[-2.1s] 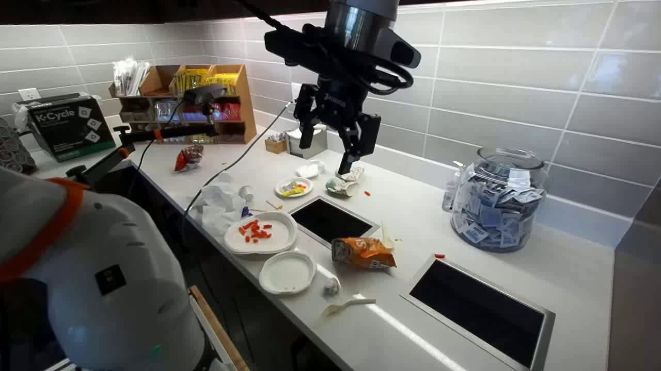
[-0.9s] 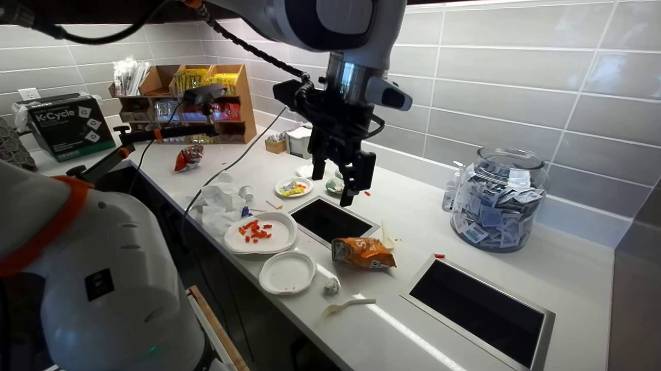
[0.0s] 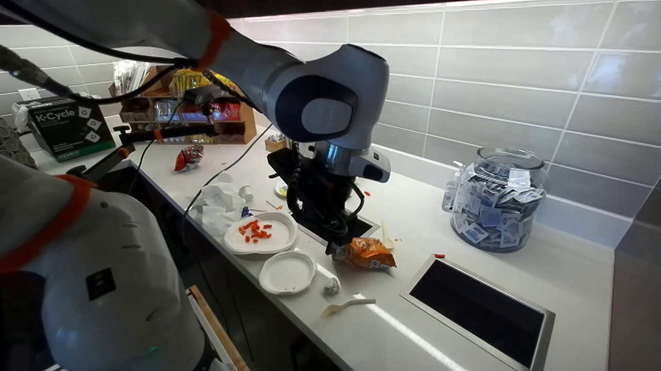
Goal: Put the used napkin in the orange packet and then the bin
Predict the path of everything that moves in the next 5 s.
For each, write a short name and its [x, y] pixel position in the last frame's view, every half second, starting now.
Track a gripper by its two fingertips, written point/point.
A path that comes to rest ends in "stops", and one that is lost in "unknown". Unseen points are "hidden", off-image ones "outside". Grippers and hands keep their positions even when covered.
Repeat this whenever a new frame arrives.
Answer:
gripper: [330, 253]/[307, 226] [328, 255]/[306, 228] [324, 271]/[304, 244] [315, 295]/[296, 267] [327, 300]/[307, 273] [331, 297]/[311, 272] [331, 292]/[316, 273] [337, 291]/[318, 269] [335, 290]/[324, 276] [333, 288]/[330, 284] [333, 284]/[331, 282]

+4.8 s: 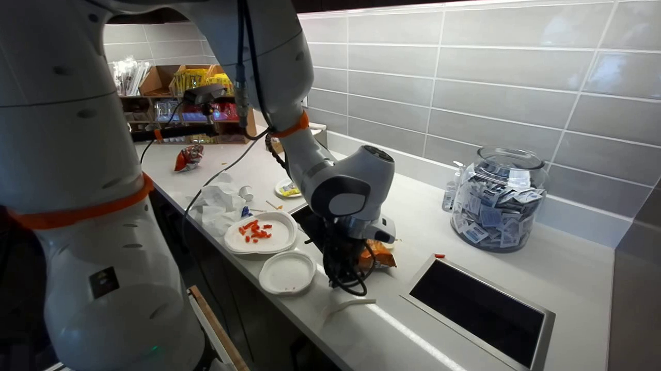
crumpled white napkin: [333, 284] [324, 274] [319, 261] [325, 253] [334, 251] [342, 252] [350, 249] [355, 249] [358, 249] [360, 249] hidden
orange snack packet: [362, 254] [362, 254] [362, 254] [362, 254] [362, 254] [365, 252] [370, 249] [374, 247] [377, 244] stops
gripper: [335, 286]/[333, 283] [326, 280]/[324, 278] [320, 268]/[318, 265] [323, 255]/[321, 253] [333, 255]/[330, 253] [340, 252]/[338, 250] [347, 246]/[345, 245] [351, 246]/[348, 244] [357, 244]/[354, 243] [365, 248]/[353, 240] [368, 254]/[345, 240]

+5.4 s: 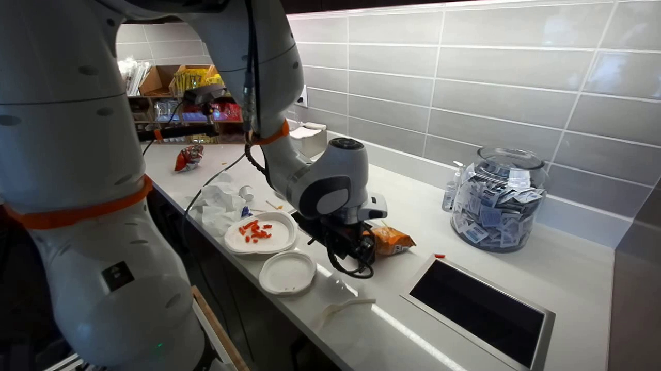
orange snack packet: [382, 242] [382, 242] [382, 242] [382, 242] [382, 242] [381, 243] [382, 245] [386, 247] [386, 244] [377, 229] [353, 214]
gripper: [361, 269]/[337, 252] [354, 257]/[331, 240] [365, 232]/[342, 216] [376, 233]/[354, 218] [387, 237]/[364, 223] [393, 241]/[370, 228] [391, 250]/[381, 244] [390, 252]/[389, 252] [389, 247]/[388, 247] [381, 231]/[381, 230] [347, 210]/[347, 210]

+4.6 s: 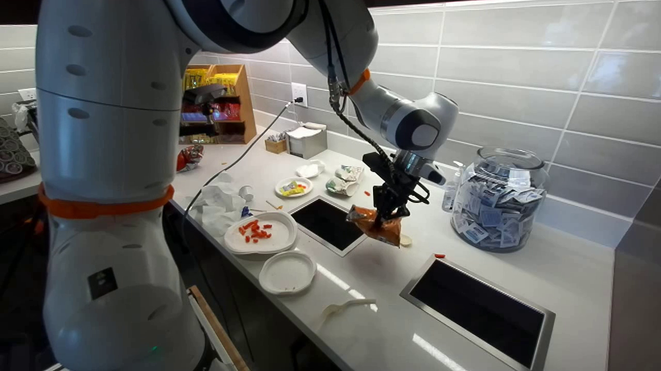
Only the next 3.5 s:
orange snack packet: [375, 226] [348, 211] [320, 196] [326, 229] hidden hidden hidden hidden
gripper: [377, 227]/[377, 227] [341, 207]/[340, 207] [322, 199]/[322, 199] [317, 204]/[313, 193] [324, 207]/[313, 183] [322, 200]/[303, 178] [314, 193]/[288, 175] [305, 180]/[275, 165]

